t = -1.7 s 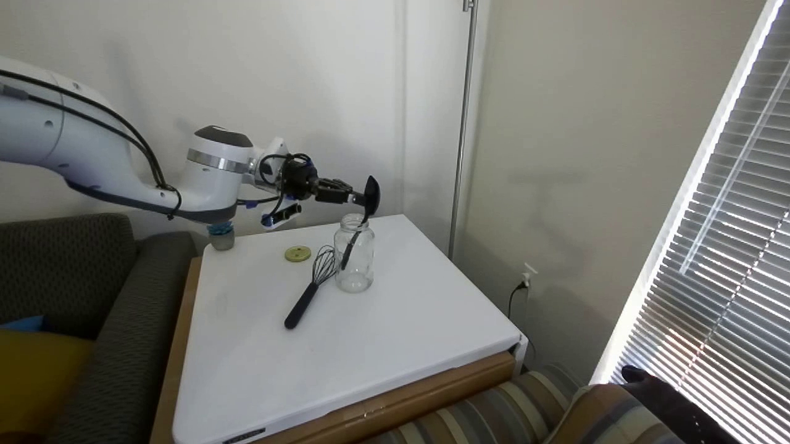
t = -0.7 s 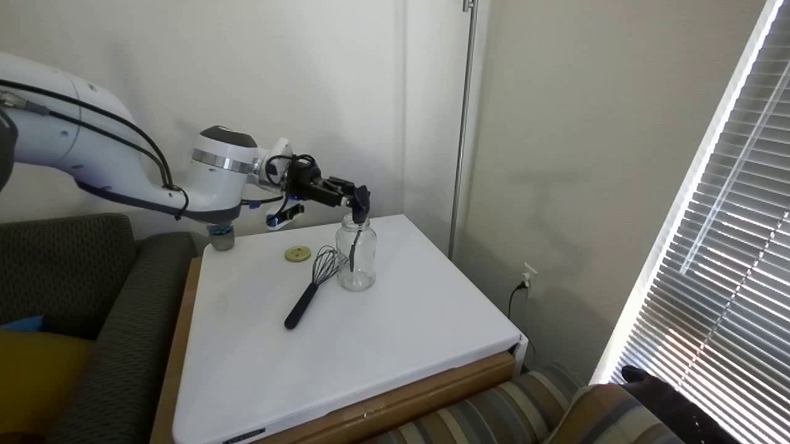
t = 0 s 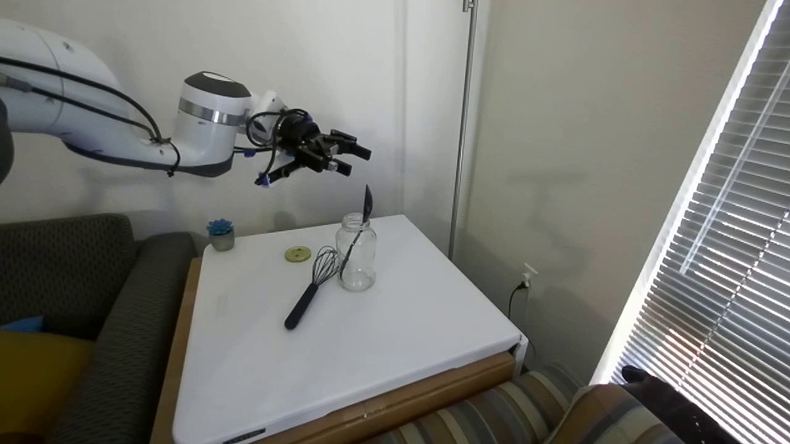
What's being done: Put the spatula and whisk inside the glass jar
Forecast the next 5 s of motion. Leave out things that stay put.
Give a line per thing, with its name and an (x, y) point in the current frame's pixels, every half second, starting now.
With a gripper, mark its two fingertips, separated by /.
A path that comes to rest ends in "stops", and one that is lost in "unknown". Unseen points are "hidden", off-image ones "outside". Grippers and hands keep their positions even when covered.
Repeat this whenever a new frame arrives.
gripper: (350, 168)/(367, 155) (338, 181)/(369, 163) (308, 203)/(350, 184) (291, 221)/(336, 204) (287, 221)/(330, 203) (287, 224)/(327, 205) (297, 240)/(334, 221) (296, 238)/(333, 219) (308, 228)/(342, 208) (314, 231)/(346, 212) (301, 230)/(335, 215)

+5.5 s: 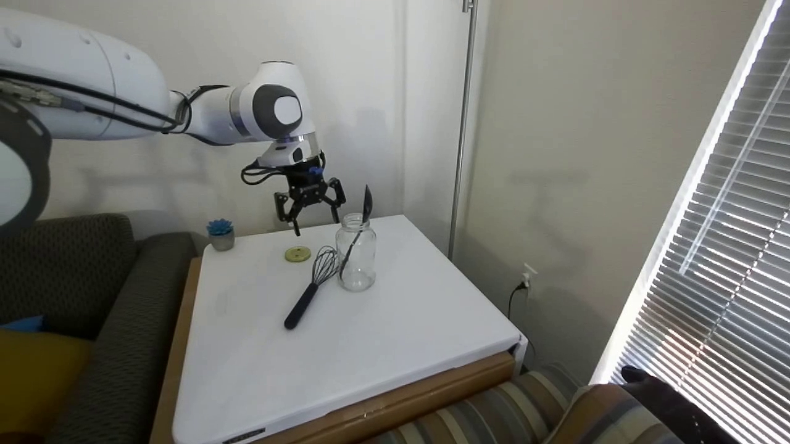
gripper: (300, 233)/(335, 221) (283, 239)/(317, 227) (288, 253)/(321, 238) (313, 254)/(346, 238) (299, 246)/(331, 233) (297, 246)/(327, 230) (304, 245)/(334, 228) (314, 250)/(345, 234) (311, 251)/(342, 237) (307, 258)/(338, 244) (309, 261)/(332, 251)

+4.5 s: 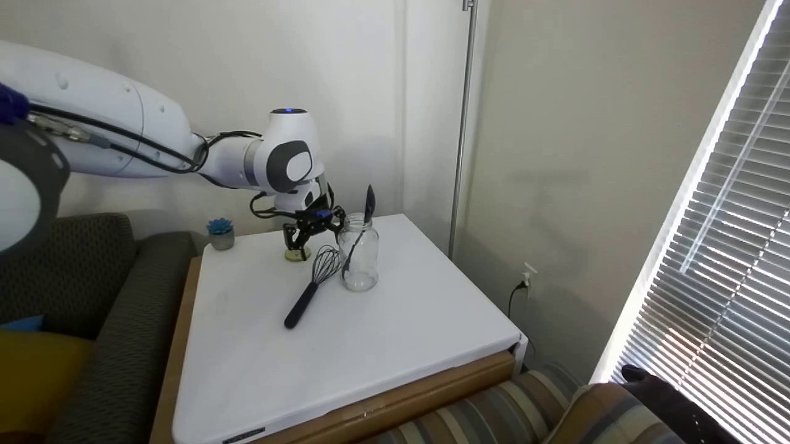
whisk with black handle: (314, 285) (314, 285) (320, 282) (330, 273) (314, 267) (310, 245) (305, 215) (309, 183) (312, 166) (309, 169) (306, 172)
gripper: (306, 258)/(338, 245) (310, 261)/(332, 252) (318, 259)/(323, 257) (316, 252)/(318, 251) (301, 245)/(303, 244) (300, 219)/(302, 219) (296, 189)/(298, 189) (290, 155)/(292, 155) (303, 134)/(304, 133) (297, 140)/(299, 140) (300, 142)/(301, 142)

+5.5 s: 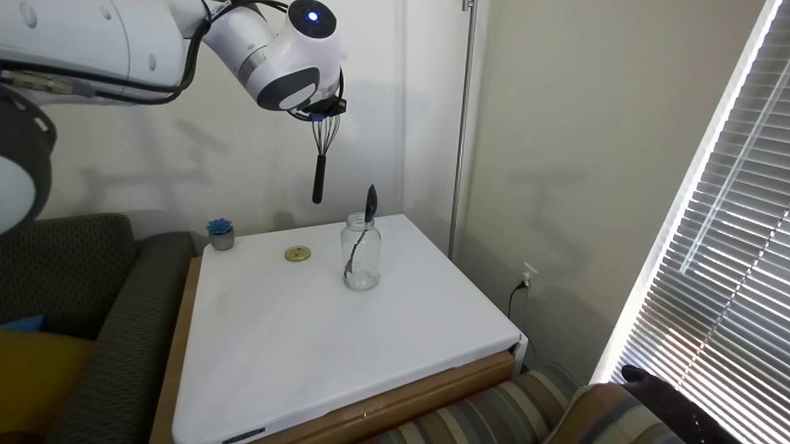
whisk with black handle: (322, 153) (347, 129) (372, 106) (398, 119) (401, 109) (397, 111) (390, 115) (386, 116) (380, 120) (371, 124) (357, 123)
gripper: (319, 119)/(321, 119) (343, 85)/(344, 85) (364, 70)/(366, 70) (394, 85)/(396, 85) (400, 72)/(401, 72) (398, 75)/(400, 75) (390, 78)/(392, 78) (386, 86)/(387, 86) (385, 82)/(387, 82) (380, 97)/(381, 97) (360, 90)/(361, 90)

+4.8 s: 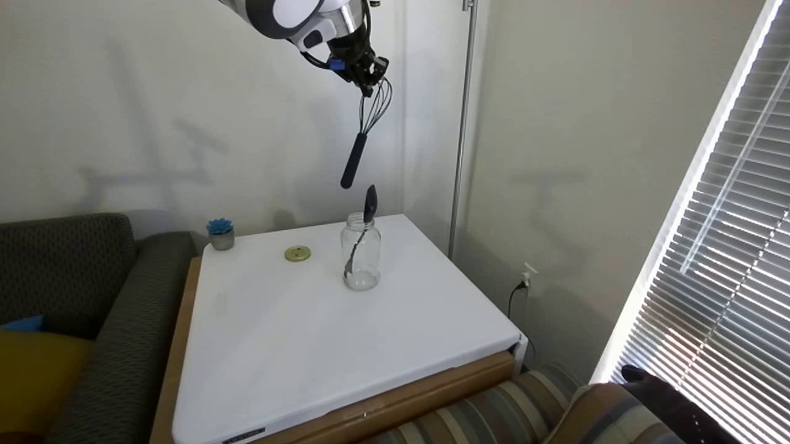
whisk with black handle: (367, 127) (343, 119) (343, 124) (350, 126) (353, 130) (357, 135) (357, 145) (349, 157) (351, 150) (360, 128) (371, 127)
gripper: (369, 94)/(370, 94) (343, 82)/(344, 82) (340, 88)/(342, 88) (346, 88)/(347, 88) (353, 94)/(354, 94) (354, 97)/(355, 97) (357, 103)/(358, 103) (346, 124)/(347, 124) (349, 117)/(350, 117) (356, 94)/(357, 94) (365, 91)/(366, 91)

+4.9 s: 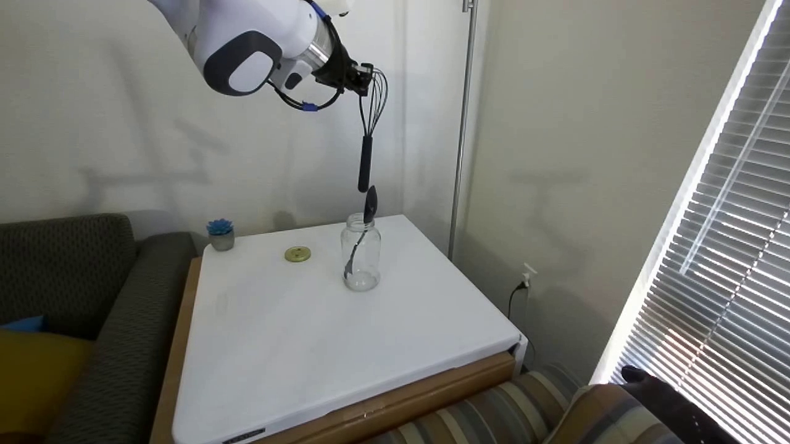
whisk with black handle: (370, 126) (376, 134) (369, 133) (364, 132) stops

